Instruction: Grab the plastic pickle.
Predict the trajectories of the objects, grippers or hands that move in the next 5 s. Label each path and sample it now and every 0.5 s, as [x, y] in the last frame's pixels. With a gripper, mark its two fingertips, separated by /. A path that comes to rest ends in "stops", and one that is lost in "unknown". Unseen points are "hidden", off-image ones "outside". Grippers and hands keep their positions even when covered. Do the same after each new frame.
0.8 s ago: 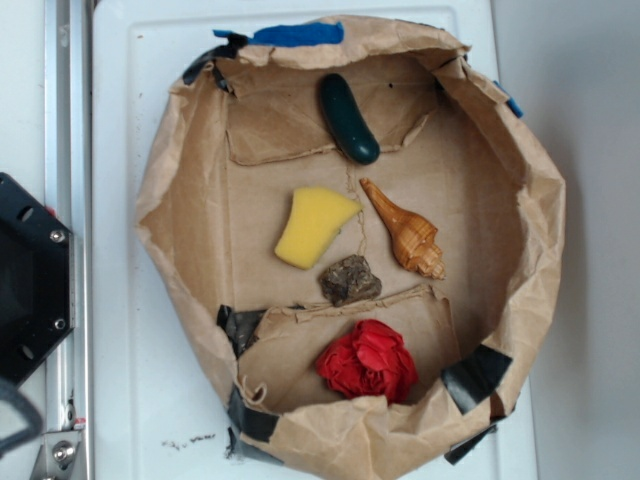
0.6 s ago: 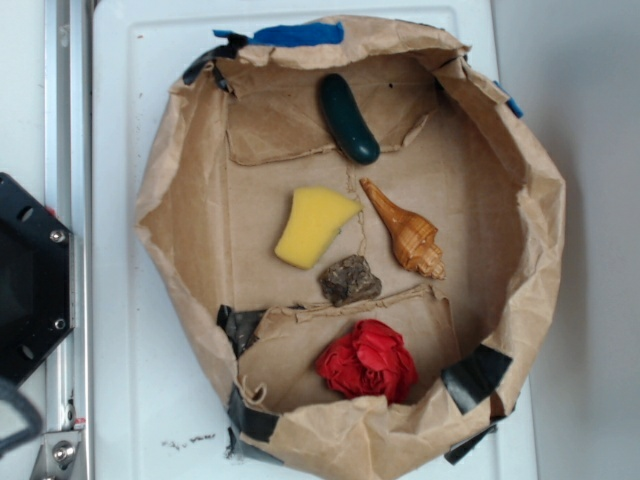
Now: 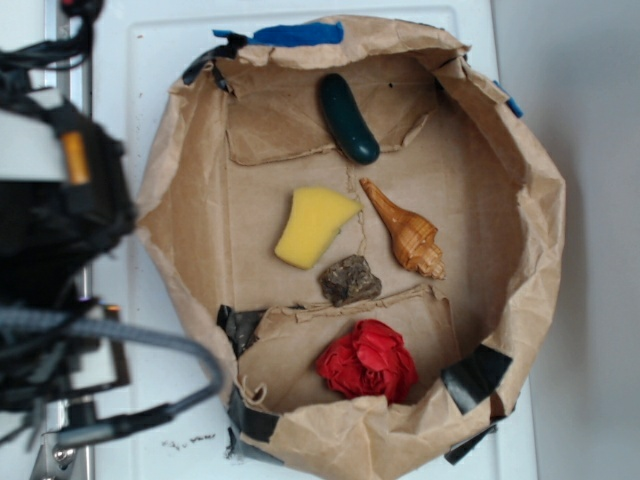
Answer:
black robot gripper: [45, 295]/[65, 215] [178, 253]/[207, 173] [278, 218]/[308, 138] [315, 205]/[345, 125] [327, 198]/[355, 118] [350, 195]/[377, 115] [353, 190]/[393, 117] [346, 179]/[393, 110] [335, 172]/[384, 107] [331, 166]/[384, 107] [334, 155]/[390, 103]

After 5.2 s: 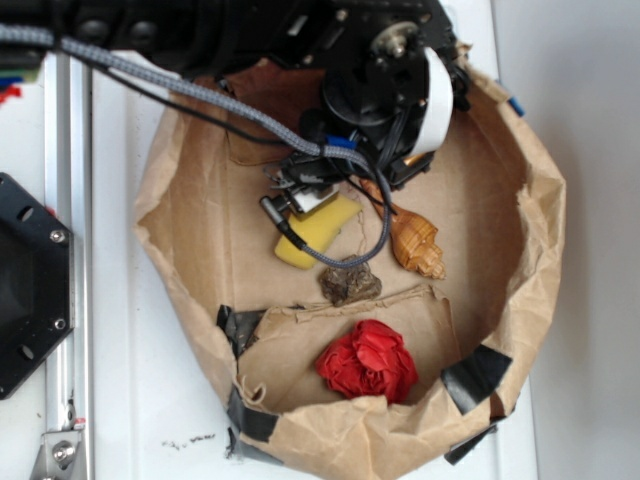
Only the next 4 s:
dark green plastic pickle: hidden hidden hidden hidden hidden hidden hidden [303, 136] [298, 175]
black robot gripper: [335, 151]/[392, 101] [324, 151]/[380, 107] [321, 151]/[376, 108] [326, 146]/[370, 111] [330, 140]/[364, 115] [331, 139]/[360, 117] [324, 144]/[350, 120] [313, 160]/[334, 130] [325, 195]/[337, 153]

